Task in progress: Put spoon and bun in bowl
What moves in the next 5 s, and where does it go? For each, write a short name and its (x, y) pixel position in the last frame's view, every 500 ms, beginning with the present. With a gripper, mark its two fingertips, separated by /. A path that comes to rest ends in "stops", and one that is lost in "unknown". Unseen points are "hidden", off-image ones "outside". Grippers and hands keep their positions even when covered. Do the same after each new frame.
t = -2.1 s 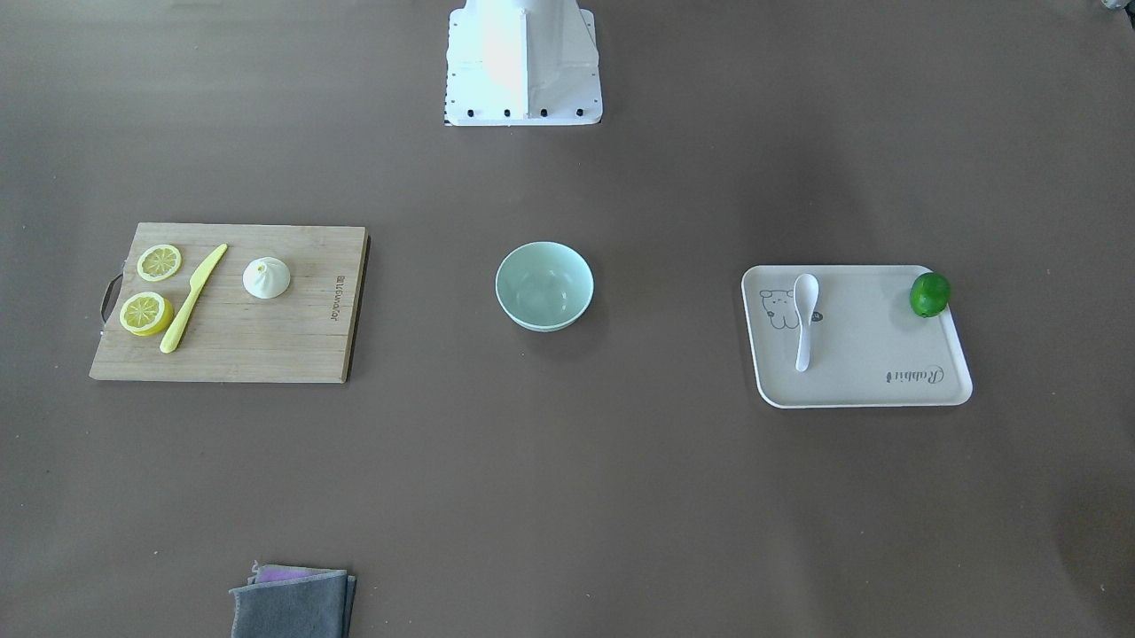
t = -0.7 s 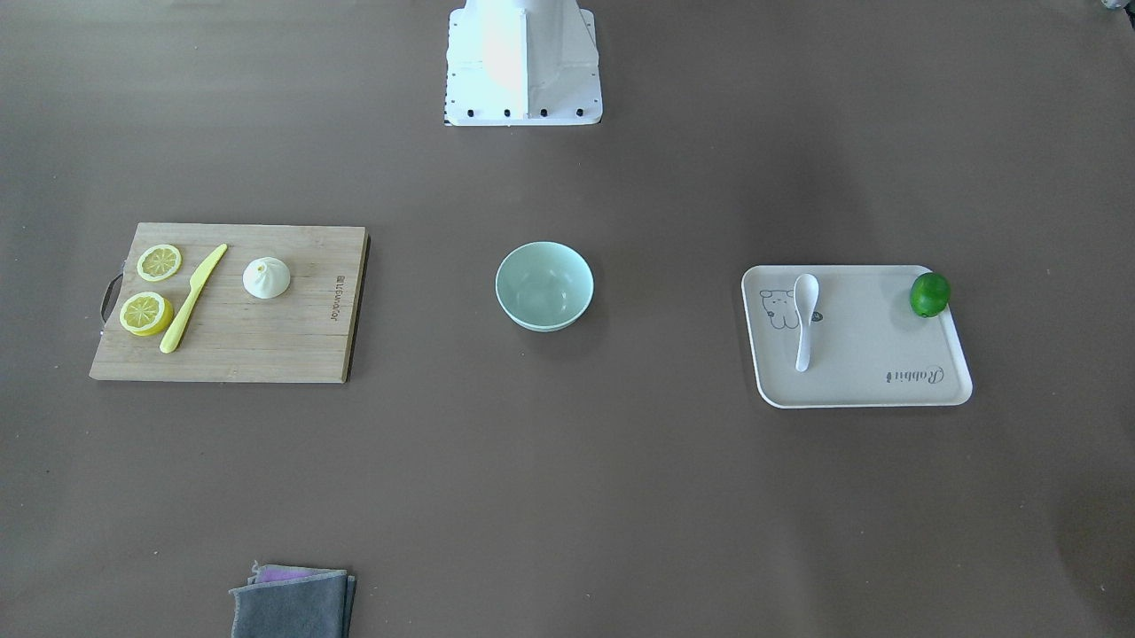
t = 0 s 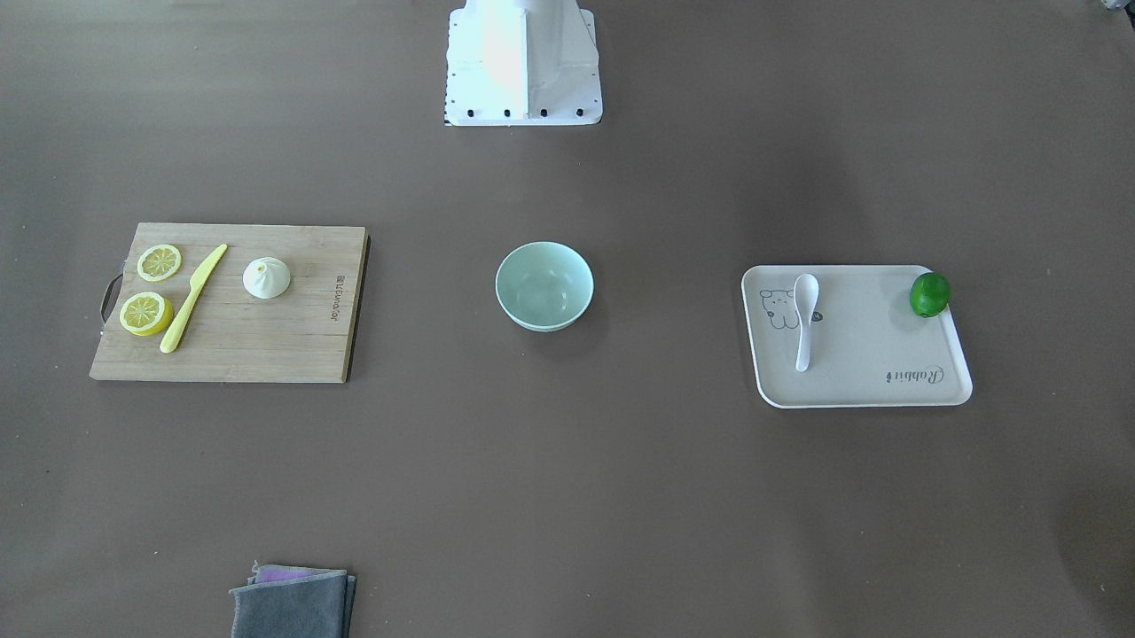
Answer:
white spoon: (805, 315) (805, 315) (805, 315) (805, 315) (805, 315) (805, 315) (804, 315) (804, 315) (806, 310) (811, 301) (762, 297)
robot's left gripper: outside outside outside/(1106, 273) (1012, 323)/(940, 305) (873, 330)/(808, 317) (832, 340)/(771, 328) (823, 344)/(764, 332) (813, 350)/(772, 340) (799, 342)/(789, 340) (815, 328)/(805, 326) (768, 329)/(758, 327)
robot's right gripper: outside outside outside outside outside outside (41, 296)/outside (61, 299)/outside (65, 299)/outside (132, 303)/(55, 310) (243, 297)/(175, 301)

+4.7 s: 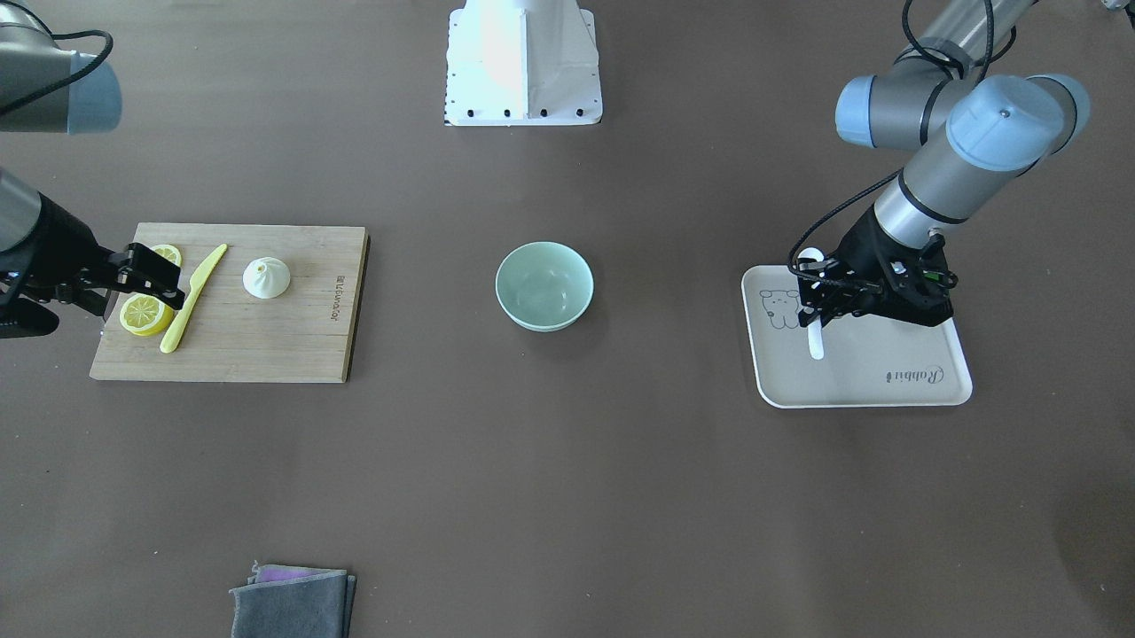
white spoon: (812, 298) (734, 297) (658, 296) (610, 290) (567, 286) (554, 294) (548, 301) stops
white steamed bun: (266, 276) (266, 276) (266, 277) (265, 278) (265, 280) (268, 284) (286, 285) (343, 283) (436, 277) (515, 273) (537, 273)
robot's left gripper: (808, 328)/(797, 326) (730, 326)/(720, 324) (656, 327)/(645, 325) (626, 330)/(615, 329) (560, 312)/(550, 310) (545, 309)/(541, 308) (552, 310)/(541, 308) (645, 331)/(580, 319) (834, 375)/(761, 360) (961, 388)/(881, 376) (972, 393)/(893, 381)
robot's right gripper: (181, 305)/(106, 311) (264, 288)/(198, 291) (294, 275)/(239, 276) (283, 277)/(260, 278) (275, 277)/(257, 278) (277, 280)/(266, 281) (289, 282)/(279, 283) (346, 278)/(335, 279) (437, 268)/(426, 269) (530, 272)/(520, 273) (547, 269)/(535, 271)

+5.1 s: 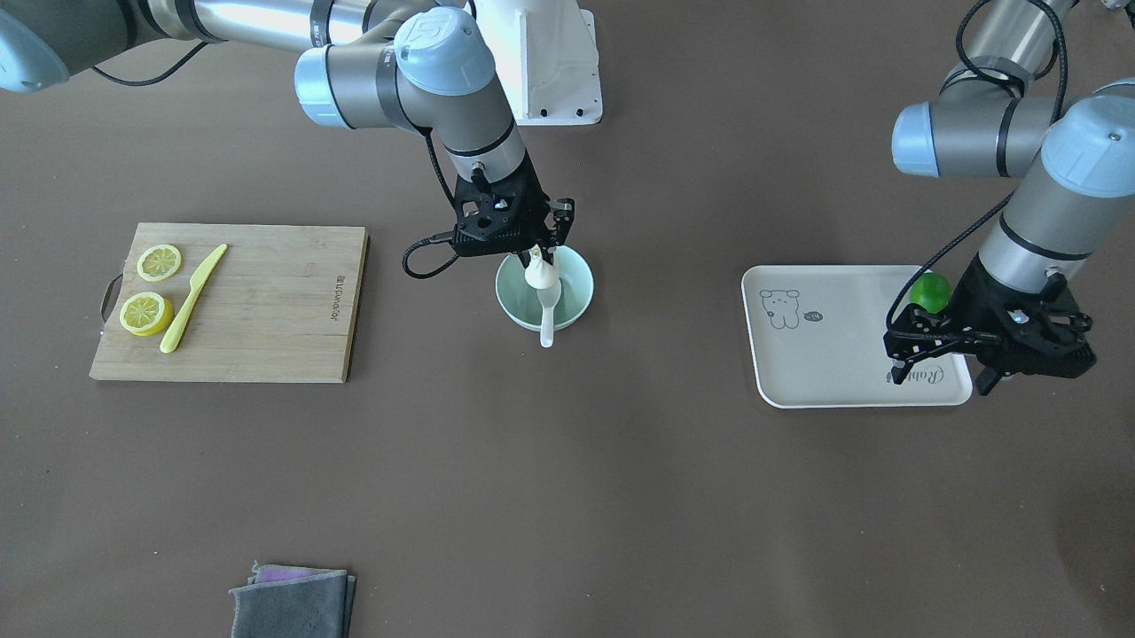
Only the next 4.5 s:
robot's left gripper: (973, 393)/(894, 382) (977, 389)/(899, 378) (976, 370)/(899, 355) (1069, 344)/(989, 331) outside outside outside outside stops
robot's right gripper: (549, 267)/(532, 269) (519, 250)/(455, 256) (318, 261)/(245, 274) (92, 292)/(10, 294) outside outside outside stops

